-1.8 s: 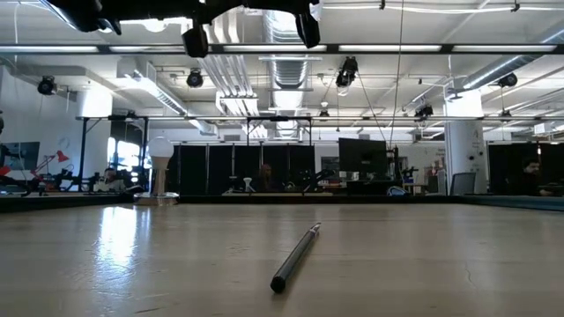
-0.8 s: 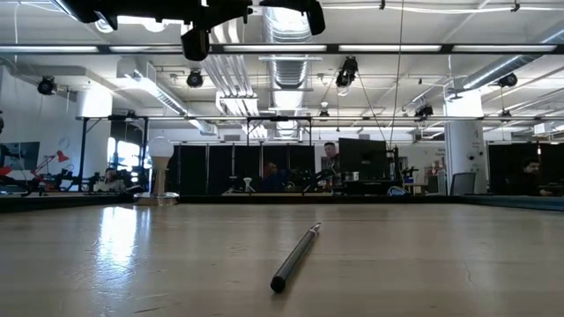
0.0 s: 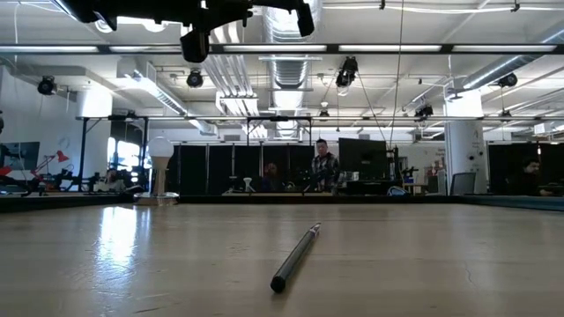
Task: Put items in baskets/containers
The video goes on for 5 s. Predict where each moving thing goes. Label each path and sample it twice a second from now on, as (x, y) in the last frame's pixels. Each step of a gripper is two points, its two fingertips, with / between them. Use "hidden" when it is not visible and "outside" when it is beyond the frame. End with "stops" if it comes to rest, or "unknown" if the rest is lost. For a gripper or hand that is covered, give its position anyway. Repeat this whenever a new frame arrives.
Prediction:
thin dark pen: (245, 14) (245, 16) (251, 11) (310, 6) hidden hidden hidden hidden hidden hidden hidden
robot's left gripper: (250, 11)/(250, 9) (250, 15)/(250, 13) (249, 24)/(250, 10) (248, 28)/(250, 11) (248, 31)/(250, 14) (247, 34)/(249, 18) (247, 35)/(249, 19) (246, 39)/(248, 23) (246, 39)/(248, 23) (243, 52)/(246, 36) (214, 36)/(214, 36)
robot's right gripper: outside outside/(238, 1) outside outside outside outside outside outside outside outside outside

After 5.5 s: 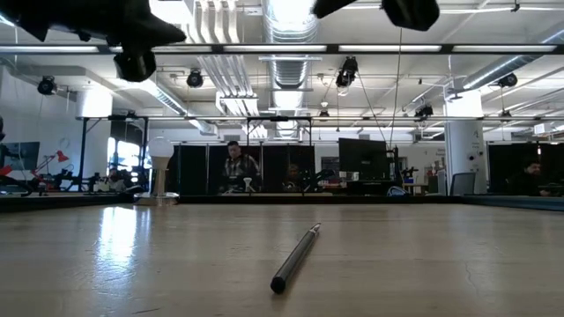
black pen with silver tip: (295, 257) (295, 257) (296, 257) (295, 258) (336, 176) (392, 66) hidden hidden hidden hidden hidden
robot's left gripper: (185, 33)/(185, 32) (167, 62)/(167, 62) (164, 60)/(164, 60) (162, 61)/(162, 61) (163, 61)/(163, 61) (166, 64)/(166, 64) (171, 71)/(171, 71) stops
robot's right gripper: (320, 15)/(320, 16) (286, 93)/(294, 97) (297, 197)/(329, 203) (300, 227)/(315, 230) (294, 171)/(294, 171) (352, 41)/(352, 42) outside outside outside outside outside

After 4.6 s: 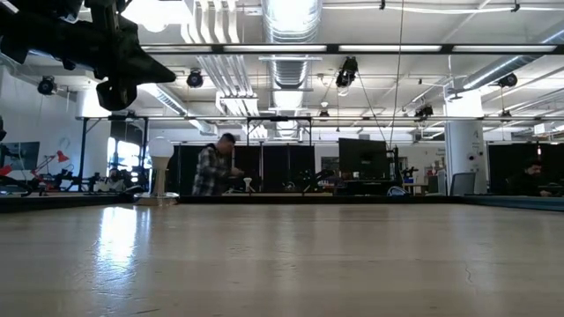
robot's left gripper: (172, 74)/(172, 74) (172, 74)/(172, 74) (173, 73)/(173, 73) (176, 51)/(176, 51) (164, 78)/(164, 78) (153, 94)/(153, 94) (152, 103)/(152, 103) (145, 116)/(145, 116) stops
robot's right gripper: outside outside outside (396, 2)/(396, 2) (419, 26)/(419, 26) (438, 60)/(438, 60) (433, 78)/(433, 78) (432, 93)/(432, 93) stops

